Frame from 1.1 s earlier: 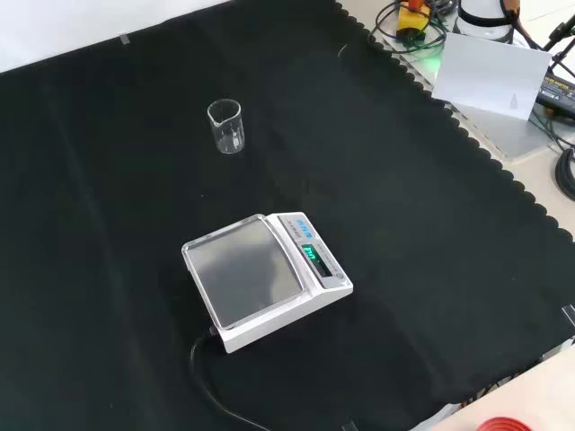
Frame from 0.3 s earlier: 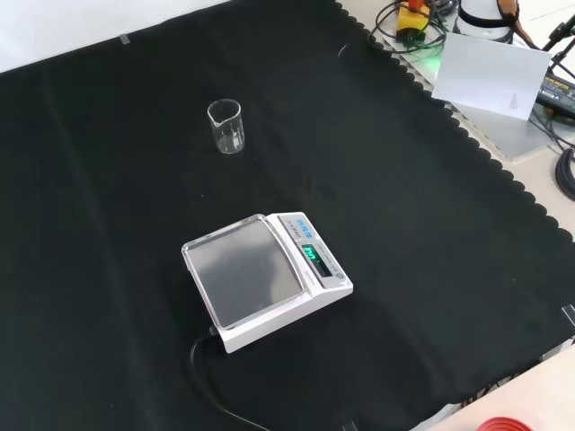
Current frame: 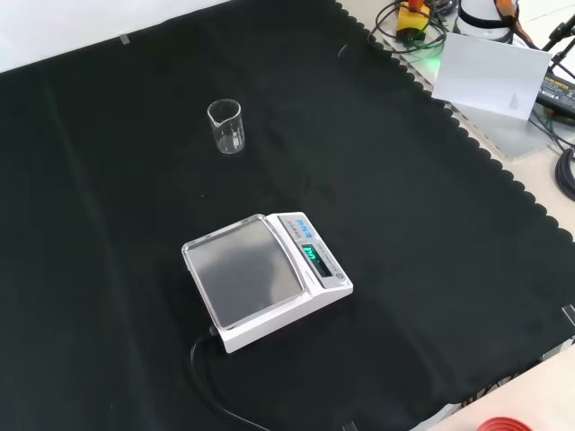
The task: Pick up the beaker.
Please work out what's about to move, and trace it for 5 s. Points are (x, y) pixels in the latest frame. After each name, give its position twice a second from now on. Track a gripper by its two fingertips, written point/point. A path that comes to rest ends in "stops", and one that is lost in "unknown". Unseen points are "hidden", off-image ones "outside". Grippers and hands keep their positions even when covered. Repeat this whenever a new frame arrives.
clear glass beaker: (226, 127) (226, 127) (226, 127) (226, 127) (226, 127) (226, 127) (230, 128) (236, 130) (241, 132) (240, 121) (236, 108)
white robot gripper: outside (200, 4)/(279, 15) (191, 27)/(270, 42) (203, 70)/(278, 77) (200, 94)/(277, 99) (188, 116)/(259, 121) (191, 124)/(255, 130) (205, 128)/(259, 133) (218, 131)/(262, 137) (219, 123)/(261, 130) (217, 111)/(258, 121)

